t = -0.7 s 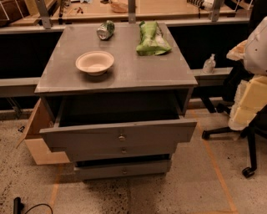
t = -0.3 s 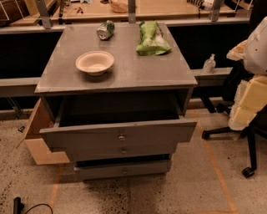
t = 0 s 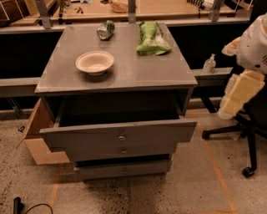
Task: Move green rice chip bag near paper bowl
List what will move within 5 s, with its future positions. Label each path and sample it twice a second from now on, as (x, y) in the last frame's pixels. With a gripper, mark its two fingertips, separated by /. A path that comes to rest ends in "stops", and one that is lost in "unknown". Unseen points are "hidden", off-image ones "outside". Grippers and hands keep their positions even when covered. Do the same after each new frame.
robot gripper: (224, 117)/(222, 107) (202, 93)/(203, 85) (184, 76)/(187, 70) (171, 57)/(173, 53) (163, 51)/(166, 47) (158, 48)/(161, 44) (150, 41)/(153, 38) (143, 39)/(146, 36) (139, 41)/(142, 37) (142, 40)/(144, 38) (147, 37)/(149, 36)

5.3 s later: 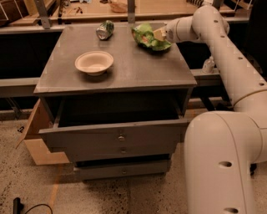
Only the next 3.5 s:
green rice chip bag: (151, 38) (148, 41) (146, 44) (142, 47) (135, 50) (129, 52) (127, 55) (127, 59)
robot gripper: (152, 35)/(153, 33) (151, 35)/(152, 34) (150, 36)/(151, 35) (147, 38)/(148, 36) (138, 42)/(140, 40) (130, 46)/(131, 44) (127, 47)/(129, 45) (126, 47)/(129, 44)

